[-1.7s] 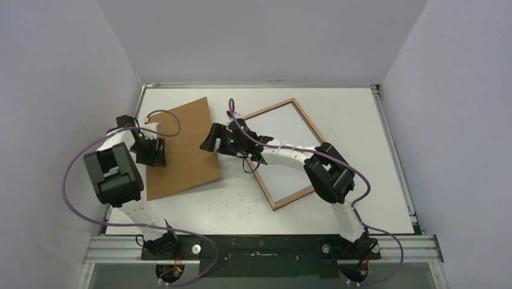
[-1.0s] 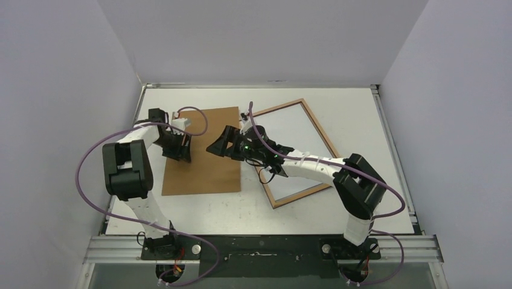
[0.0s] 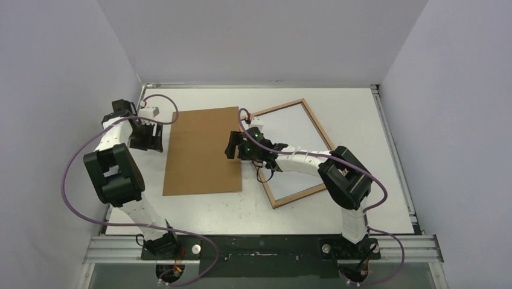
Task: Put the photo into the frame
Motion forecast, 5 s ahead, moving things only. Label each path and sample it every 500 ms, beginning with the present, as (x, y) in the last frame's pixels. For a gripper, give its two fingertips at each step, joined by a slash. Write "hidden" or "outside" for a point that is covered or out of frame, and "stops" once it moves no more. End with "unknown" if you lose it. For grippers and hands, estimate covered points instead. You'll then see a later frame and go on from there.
brown backing board: (204, 149) (204, 149) (204, 149) (202, 149) (201, 147) (200, 141) (204, 126) (220, 99) (217, 87) (204, 94) (194, 100)
robot's left gripper: (149, 149)/(163, 150) (149, 152)/(162, 154) (152, 150)/(165, 152) (156, 150)/(166, 152) (156, 150)/(163, 151) (161, 152)/(168, 153) (147, 123)/(163, 121) (128, 95)/(149, 91) (165, 91)/(182, 89) (174, 82)/(190, 82) (173, 88)/(185, 86)
robot's right gripper: (226, 152)/(244, 152) (225, 153)/(244, 154) (224, 156)/(243, 157) (220, 154)/(238, 158) (224, 150)/(231, 153) (215, 143)/(217, 144) (220, 127)/(222, 126) (241, 114)/(243, 112) (226, 99)/(229, 97) (210, 119)/(212, 118) (200, 125)/(202, 123)

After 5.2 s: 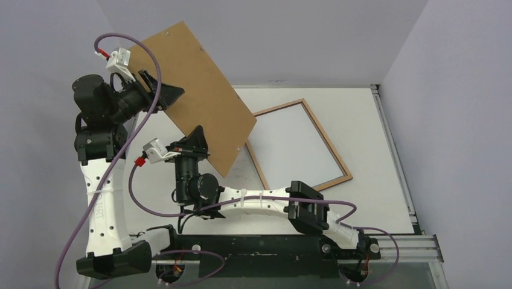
brown backing board: (194, 100) (198, 103) (200, 102) (213, 100) (221, 101) (222, 95) (222, 90) (233, 104) (249, 103) (279, 93) (311, 84)
robot's left gripper: (175, 90)/(183, 89) (180, 98)/(181, 98) (181, 96)/(182, 96) (191, 92)/(192, 93) (196, 95)/(196, 95) (196, 92)/(197, 92) (191, 83)/(191, 83) (205, 98)/(206, 98) (212, 101)/(215, 100) (208, 104)/(219, 101) (227, 129)/(244, 128)
robot's right gripper: (196, 126)/(198, 125) (178, 134)/(190, 125) (211, 97)/(232, 74) (266, 90)/(276, 83) (265, 85)/(267, 81) (271, 88)/(279, 83) (284, 104)/(292, 102) (279, 87)/(281, 87) (281, 89)/(281, 89) (310, 78)/(310, 79) (358, 64)/(359, 66)

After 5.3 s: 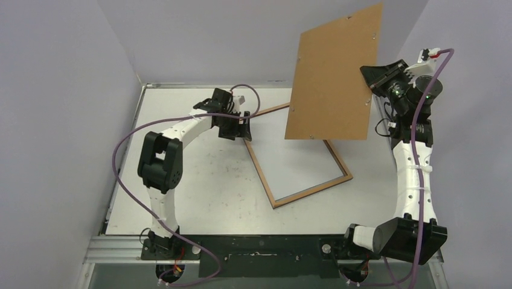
brown backing board: (332, 78) (317, 105) (301, 131) (297, 133) (295, 135) (294, 137) (293, 139) (292, 141) stops
robot's left gripper: (236, 139)/(251, 139) (222, 129)/(233, 127) (218, 126)/(228, 124) (218, 127)/(227, 125) (218, 127)/(227, 125) (217, 126)/(227, 124) (217, 126)/(227, 124) (217, 126)/(226, 125) stops
robot's right gripper: (363, 67)/(365, 68) (341, 89)/(342, 90) (320, 104)/(321, 105) (315, 108)/(316, 109) (313, 110)/(314, 111) (312, 112)/(313, 113) (311, 116)/(312, 117) (310, 117)/(310, 118) stops

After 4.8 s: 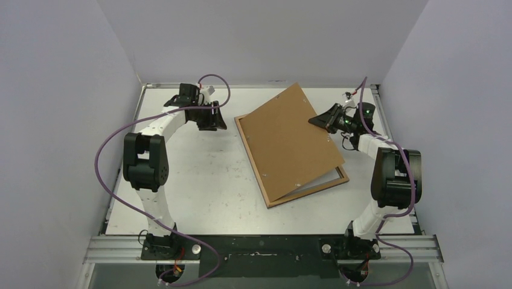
robot's left gripper: (218, 129)/(226, 127) (218, 130)/(227, 128) (220, 133)/(228, 132) (220, 133)/(229, 132) (221, 133)/(229, 132) (222, 133)/(229, 132) (222, 133)/(229, 132) (221, 134)/(232, 132) (224, 135)/(234, 134) (232, 142)/(242, 141) (231, 157)/(239, 158)
robot's right gripper: (309, 121)/(310, 121) (308, 118)/(309, 119) (308, 125)/(310, 127) (304, 127)/(311, 130) (303, 133)/(317, 134) (302, 133)/(318, 132) (307, 129)/(321, 129) (309, 131)/(323, 133) (307, 135)/(322, 137) (312, 129)/(326, 131) (281, 137)/(283, 137)

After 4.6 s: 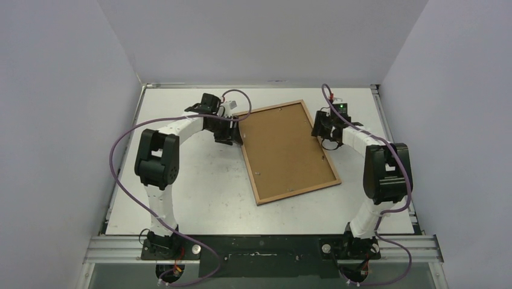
robot's left gripper: (233, 144)/(242, 143) (232, 161)/(240, 162) (234, 163)/(242, 163) (238, 165)/(246, 164) (238, 165)/(246, 164) (239, 164)/(247, 164) (241, 164)/(248, 164) (242, 164)/(247, 164) (245, 161)/(250, 161) stops
robot's right gripper: (313, 133)/(325, 135) (271, 143)/(273, 143) (259, 162)/(261, 162) (259, 167)/(261, 166) (258, 171)/(260, 171) (258, 172)/(260, 172) (258, 173)/(260, 173) (263, 164)/(265, 164) (259, 172)/(260, 172) stops

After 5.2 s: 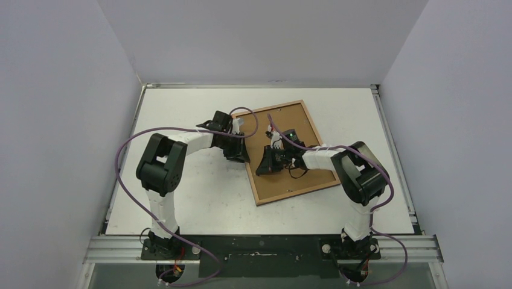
brown backing board: (283, 149) (284, 151) (285, 151) (286, 152) (286, 152) (286, 152) (286, 152) (286, 152) (285, 152) (276, 155) (267, 159)
wooden picture frame: (283, 149) (284, 151) (285, 151) (286, 152) (286, 152) (286, 152) (286, 152) (286, 152) (285, 152) (276, 155) (267, 159)
robot's left gripper: (245, 161)/(250, 160) (246, 161)/(250, 160) (246, 160)/(251, 159) (246, 153)/(253, 153) (242, 148)/(249, 147) (223, 110)/(234, 108) (204, 117)/(214, 114) (201, 117)/(211, 114) (197, 118)/(207, 114) (196, 120)/(205, 116) (199, 126)/(207, 123)
robot's right gripper: (256, 173)/(257, 173) (253, 178)/(254, 178) (256, 181)/(257, 181) (258, 182)/(260, 181) (257, 180)/(259, 180) (253, 153)/(261, 152) (237, 153)/(247, 149) (240, 150)/(250, 146) (240, 150)/(248, 146) (237, 155)/(241, 152) (223, 180)/(228, 173)

